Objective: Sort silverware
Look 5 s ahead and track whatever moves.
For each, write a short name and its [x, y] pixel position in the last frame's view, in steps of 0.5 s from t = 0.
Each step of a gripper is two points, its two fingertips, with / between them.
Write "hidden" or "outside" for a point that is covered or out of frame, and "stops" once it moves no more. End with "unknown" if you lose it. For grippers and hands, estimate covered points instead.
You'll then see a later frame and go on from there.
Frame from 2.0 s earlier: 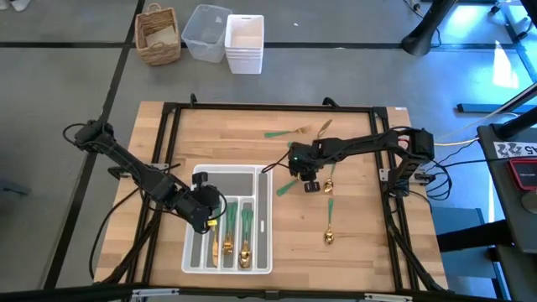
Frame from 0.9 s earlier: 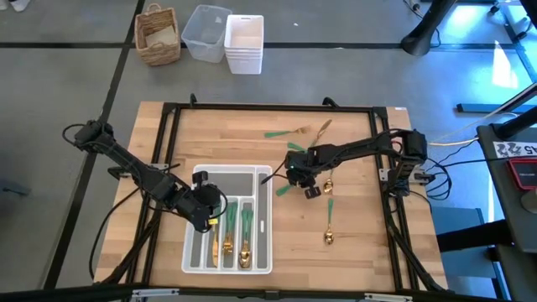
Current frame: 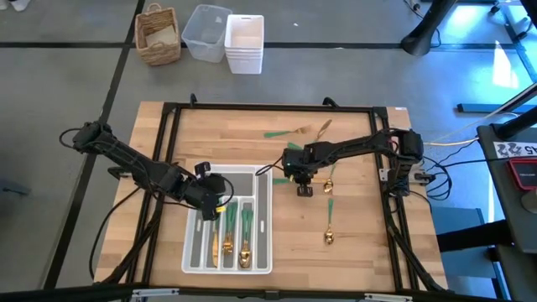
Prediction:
robot's left gripper: [223, 187]/[224, 194] [221, 179]/[222, 185] [215, 173]/[217, 180] [213, 173]/[215, 179] [213, 173]/[215, 179] [213, 173]/[215, 179] [213, 168]/[215, 175] [212, 158]/[215, 165] stops

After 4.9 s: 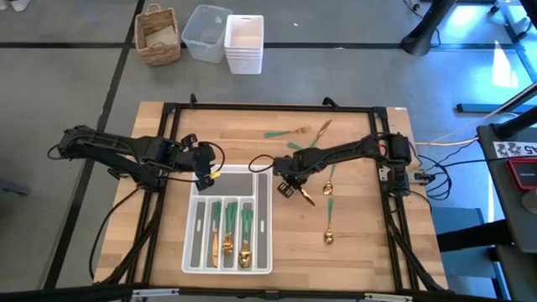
robot's left gripper: [212, 158]/[214, 164] [212, 158]/[214, 164] [212, 158]/[214, 164] [212, 158]/[214, 164] [218, 157]/[220, 164] [236, 172]/[237, 179] [237, 174]/[238, 181] [237, 174]/[238, 181] [237, 172]/[237, 179] [226, 161]/[226, 168] [225, 164]/[225, 171]
robot's right gripper: [293, 184]/[295, 182] [291, 184]/[291, 184] [295, 177]/[296, 176] [297, 176]/[298, 176] [294, 176]/[295, 176] [293, 176]/[294, 176] [291, 177]/[291, 177] [289, 178]/[293, 173] [289, 180]/[294, 175] [288, 172]/[293, 166] [292, 176]/[296, 170]

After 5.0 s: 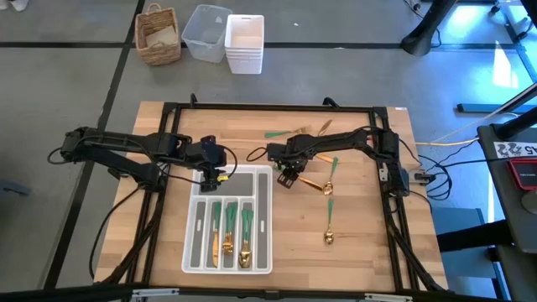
green-handled gold knife: [298, 177] [298, 178] [299, 179] [299, 178] [297, 179] [296, 181] [298, 185] [298, 189] [299, 192] stops
robot's right gripper: [292, 176]/[296, 170] [290, 176]/[294, 170] [291, 179]/[295, 173] [295, 181]/[298, 176] [296, 180]/[296, 179] [295, 179]/[295, 179] [295, 182]/[295, 181] [297, 186]/[297, 186] [296, 188]/[296, 188] stops

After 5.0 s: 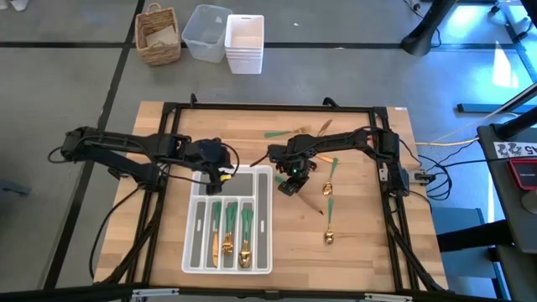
robot's left gripper: [234, 168]/[234, 175] [264, 178]/[264, 185] [274, 192]/[273, 199] [281, 195]/[279, 202] [281, 195]/[280, 202] [298, 195]/[296, 202] [299, 196]/[296, 202] [300, 190]/[298, 196] [297, 195]/[294, 201] [293, 198]/[293, 199] [298, 196]/[297, 197]
robot's right gripper: [297, 192]/[297, 192] [297, 194]/[297, 194] [297, 194]/[297, 194] [297, 195]/[297, 194] [299, 196]/[299, 196] [318, 181]/[319, 181] [340, 149]/[341, 149] [345, 146]/[345, 146] stops

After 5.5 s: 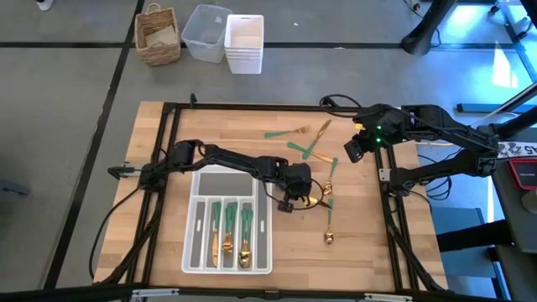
green-handled gold knife: [305, 196] [308, 193] [270, 199] [239, 225] [219, 239] [216, 238] [214, 237] stops
robot's left gripper: [303, 194]/[302, 195] [304, 190]/[304, 192] [281, 202]/[279, 204] [240, 217]/[238, 218] [211, 235]/[209, 236] [215, 229]/[213, 230] [216, 219]/[214, 220] [214, 220]/[212, 221] [212, 218]/[211, 220] [210, 212]/[209, 214] [213, 212]/[212, 214]
robot's right gripper: [345, 146]/[345, 146] [345, 146]/[345, 146] [345, 146]/[345, 146] [345, 146]/[345, 146] [345, 146]/[345, 146] [342, 146]/[343, 146] [330, 165]/[330, 165] [320, 194]/[320, 193] [318, 206]/[324, 204] [321, 221]/[328, 220] [324, 224]/[331, 222]

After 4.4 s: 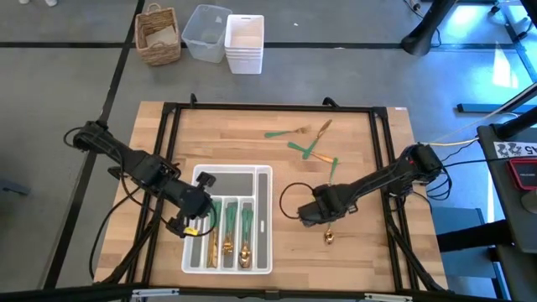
green-handled gold spoon: [330, 222] [330, 222] [329, 223] [328, 225] [297, 224] [263, 224] [249, 230] [248, 235] stops
robot's left gripper: [209, 212]/[208, 214] [212, 211]/[211, 213] [213, 212]/[212, 214] [213, 212]/[212, 214] [216, 206]/[215, 208] [222, 194]/[221, 196] [223, 191]/[222, 193] [223, 191]/[223, 193] [223, 191]/[223, 193] [240, 181]/[240, 183] [293, 142]/[293, 144]
robot's right gripper: [324, 217]/[330, 215] [324, 224]/[330, 223] [326, 226]/[332, 225] [327, 228]/[328, 227] [288, 232]/[288, 232] [255, 220]/[255, 220] [243, 231]/[243, 231] [247, 236]/[247, 236] [245, 239]/[249, 238] [261, 221]/[266, 219] [324, 151]/[328, 150]

